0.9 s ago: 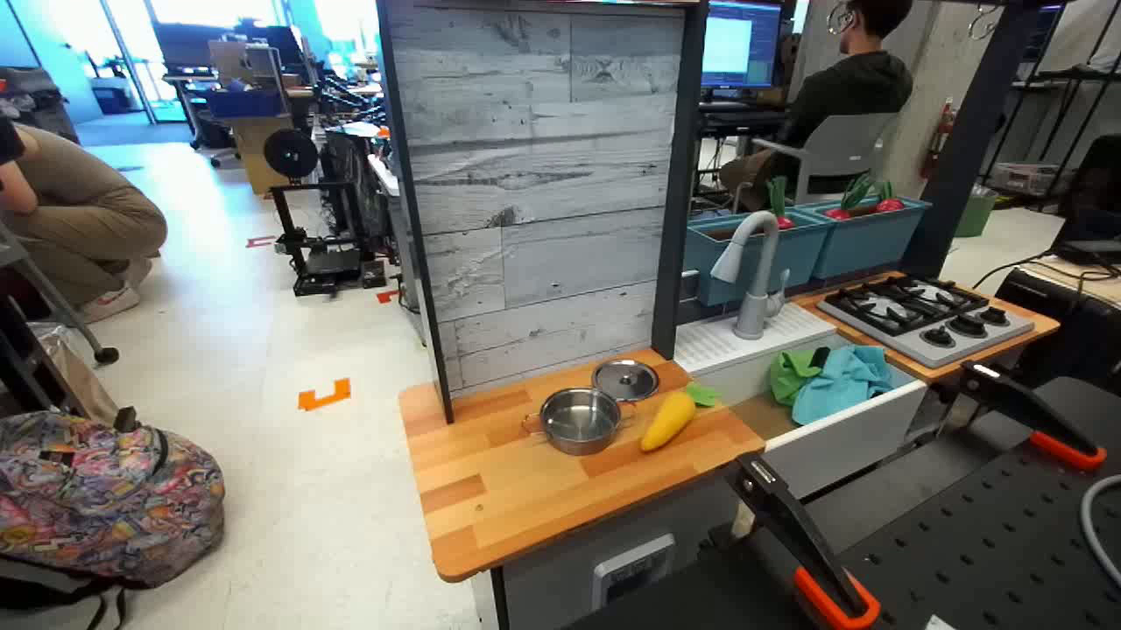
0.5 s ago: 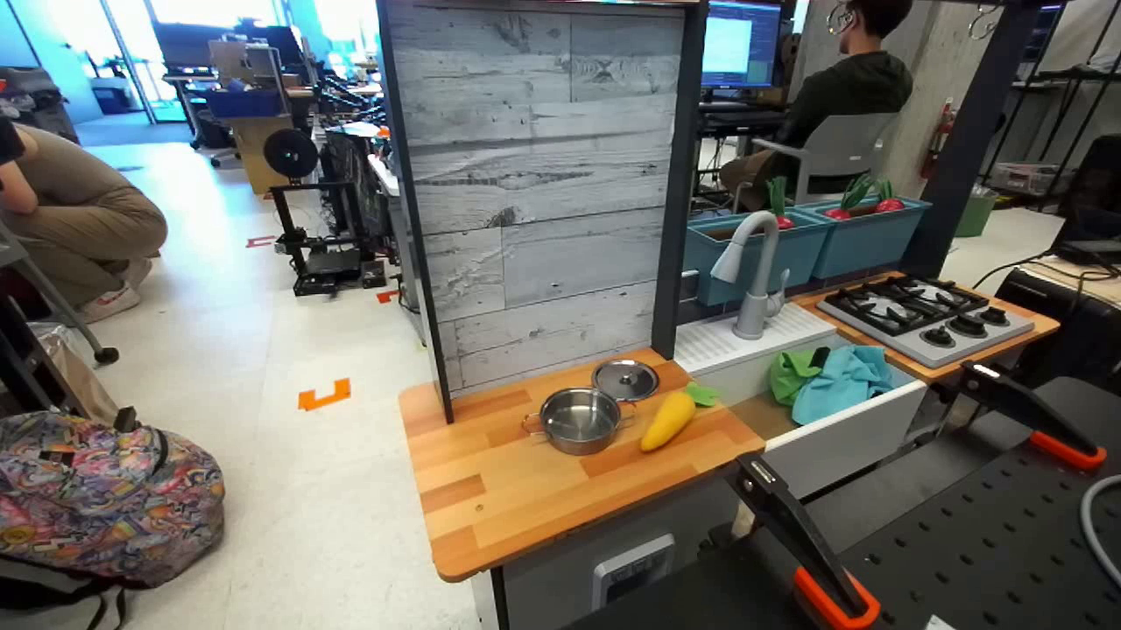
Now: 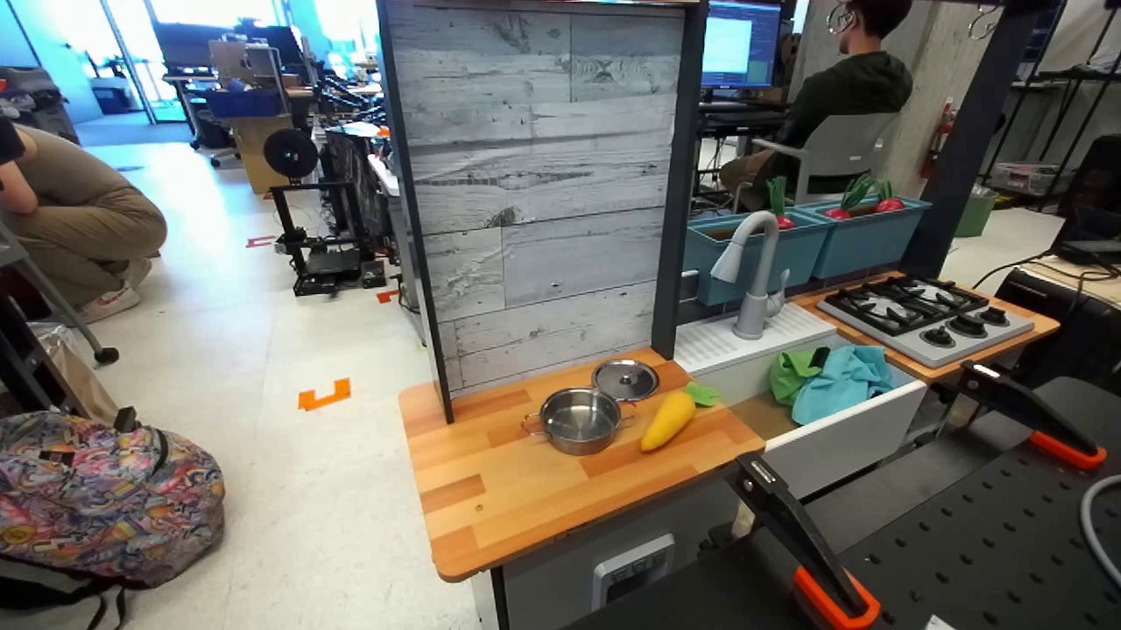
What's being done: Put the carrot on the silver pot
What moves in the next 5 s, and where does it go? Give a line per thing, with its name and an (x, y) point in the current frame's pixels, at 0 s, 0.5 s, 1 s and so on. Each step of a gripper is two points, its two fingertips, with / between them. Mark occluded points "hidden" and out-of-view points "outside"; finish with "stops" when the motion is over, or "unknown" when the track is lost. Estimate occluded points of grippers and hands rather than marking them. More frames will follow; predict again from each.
yellow-orange toy carrot with green leaves: (673, 416) (673, 416) (673, 416) (673, 416) (673, 416) (673, 416) (668, 420) (678, 402) (675, 370) (640, 359) (613, 380)
gripper: outside/(1039, 12) (909, 157)/(809, 157) (782, 279)/(693, 271) (740, 357)/(662, 341) (713, 396)/(644, 376) (698, 421)/(639, 403) (680, 423)/(657, 416) (679, 415)/(670, 412) (682, 364)/(672, 362) (639, 357)/(629, 356) (612, 374)/(601, 373)

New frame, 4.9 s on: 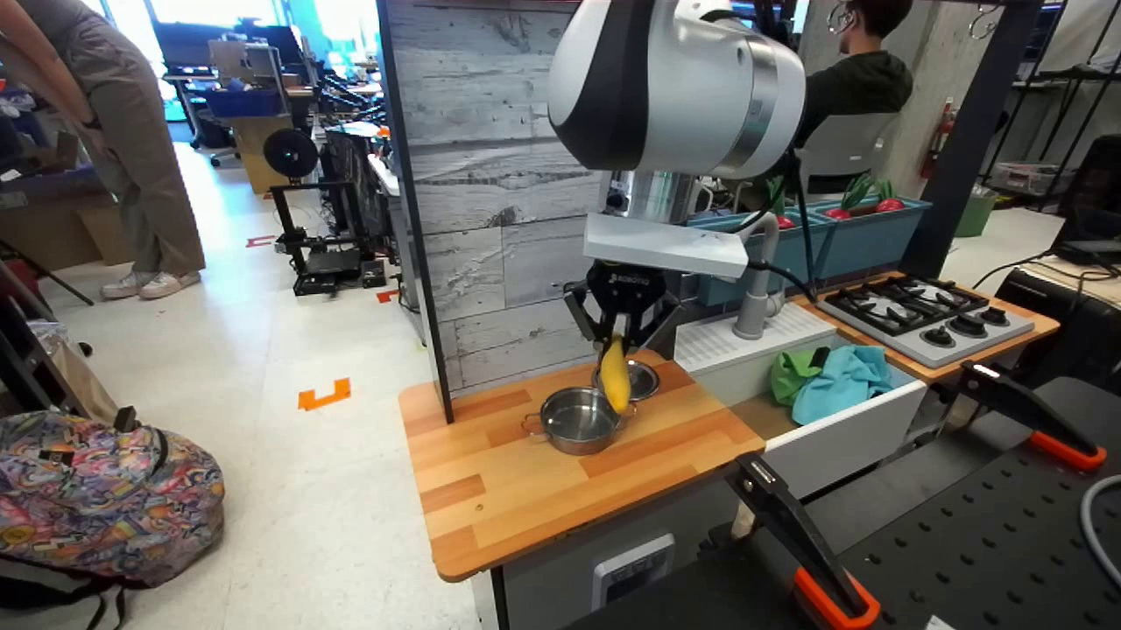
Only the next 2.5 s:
yellow-orange toy carrot with green leaves: (615, 374) (608, 396) (599, 406) (592, 413) stops
gripper: (615, 369)/(605, 368) (607, 388)/(597, 389) (597, 404)/(587, 404) (606, 406)/(572, 408) (621, 396)/(554, 400) (630, 370)/(560, 375)

